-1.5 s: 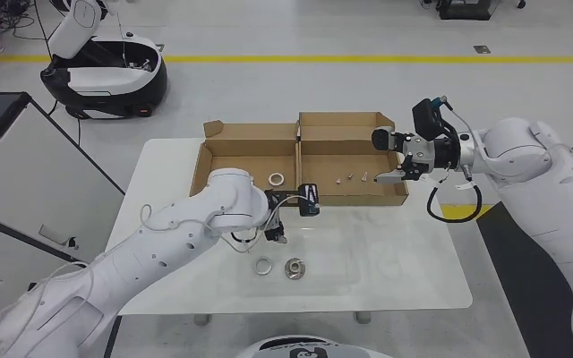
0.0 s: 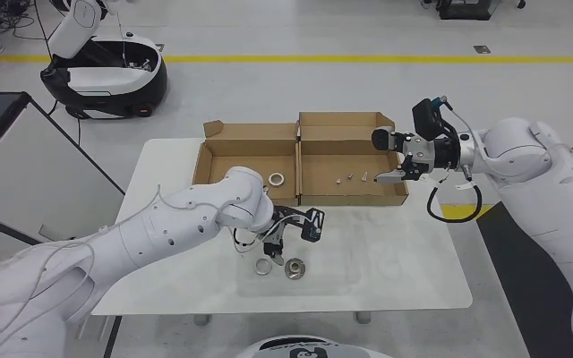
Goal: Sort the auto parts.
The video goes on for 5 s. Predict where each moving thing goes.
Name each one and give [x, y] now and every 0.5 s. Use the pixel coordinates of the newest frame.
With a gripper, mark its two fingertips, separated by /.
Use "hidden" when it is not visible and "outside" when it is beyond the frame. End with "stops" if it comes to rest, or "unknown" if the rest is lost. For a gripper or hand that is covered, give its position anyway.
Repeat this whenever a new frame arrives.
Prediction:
metal flange hub: [295, 268] [295, 269] [295, 270] [295, 271] [295, 271] [295, 268] [296, 266] [296, 266] [296, 266] [299, 263] [303, 259]
robot's left gripper: [291, 216]/[278, 267] [299, 228]/[287, 279] [297, 248]/[292, 272] [302, 249]/[296, 274] [298, 251]/[290, 283] [298, 250]/[292, 276] [301, 251]/[296, 277] [300, 253]/[296, 275] [299, 253]/[294, 275] [297, 260]/[295, 267] [303, 255]/[302, 262]

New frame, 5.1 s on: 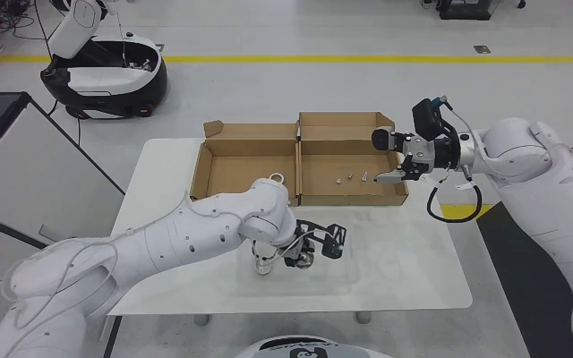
metal flange hub: [304, 259] [303, 247] [303, 235] [295, 221] [305, 223] [297, 203] [285, 187] [267, 176] [253, 169] [241, 165] [221, 158]
robot's left gripper: [304, 253]/[302, 261] [302, 248]/[300, 256] [303, 230]/[302, 238] [295, 216]/[294, 224] [305, 216]/[303, 226] [302, 203]/[301, 213] [280, 171]/[279, 182] [258, 161]/[253, 174] [259, 162]/[255, 175] [251, 159]/[245, 172] [222, 146]/[211, 161]

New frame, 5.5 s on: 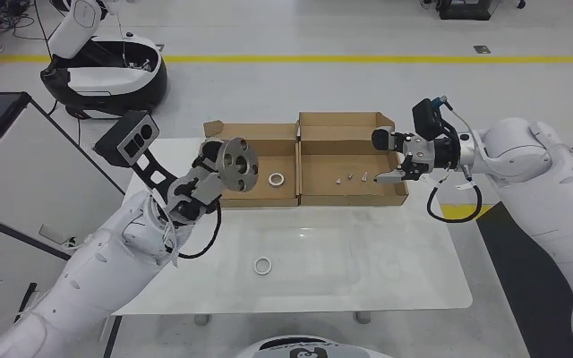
metal flange hub: [236, 165] [201, 157] [225, 160] [208, 154] [210, 144] [235, 134] [263, 125] [276, 126] [268, 144] [260, 161] [256, 174]
robot's left gripper: [237, 155]/[229, 169] [203, 145]/[191, 160] [217, 144]/[208, 158] [207, 140]/[194, 154] [200, 140]/[186, 154] [248, 120]/[243, 127] [270, 97]/[273, 100] [272, 118]/[278, 120] [262, 135]/[267, 138] [251, 160]/[257, 163] [253, 172]/[257, 176]

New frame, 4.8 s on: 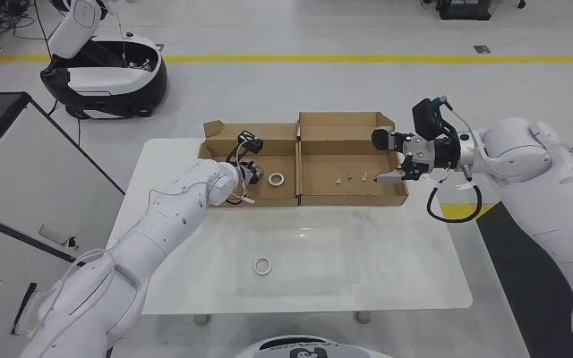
robot's left gripper: [252, 170]/[256, 173] [245, 164]/[266, 178] [247, 144]/[281, 173] [257, 165]/[285, 207] [263, 176]/[284, 224] [267, 202]/[278, 253] [268, 215]/[269, 269] [267, 231]/[266, 271] [263, 245]/[263, 268] [262, 249]/[263, 268] [263, 258]/[263, 261]

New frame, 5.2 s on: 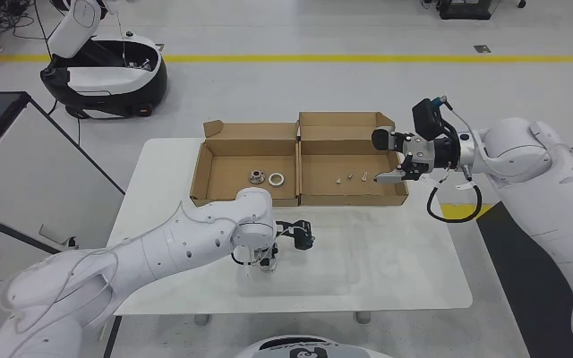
silver metal ring: [268, 263] [277, 257] [280, 254] [288, 235] [270, 224] [261, 207] [252, 206] [244, 206] [238, 207] [232, 208] [176, 189]
robot's left gripper: [267, 256]/[267, 257] [278, 248]/[278, 249] [281, 245]/[281, 246] [291, 226]/[291, 227] [277, 212]/[277, 213] [272, 193]/[271, 194] [259, 187]/[258, 189] [259, 187]/[258, 189] [224, 176]/[223, 178] [236, 182]/[235, 183] [205, 172]/[203, 174]

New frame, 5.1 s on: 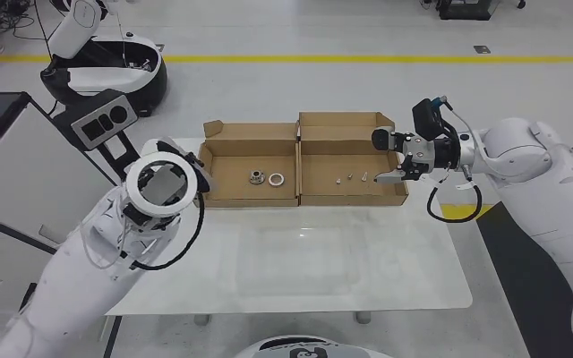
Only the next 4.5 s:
silver metal ring: [162, 184] [159, 184] [248, 152] [284, 103] [314, 104] [299, 118] [276, 137] [254, 157] [238, 171] [235, 177]
robot's left gripper: [188, 163]/[186, 164] [186, 163]/[185, 165] [262, 139]/[261, 140] [297, 91]/[297, 91] [317, 101]/[318, 101] [285, 109]/[285, 110] [248, 131]/[248, 132] [235, 162]/[235, 162] [233, 169]/[233, 170] [229, 176]/[229, 176]

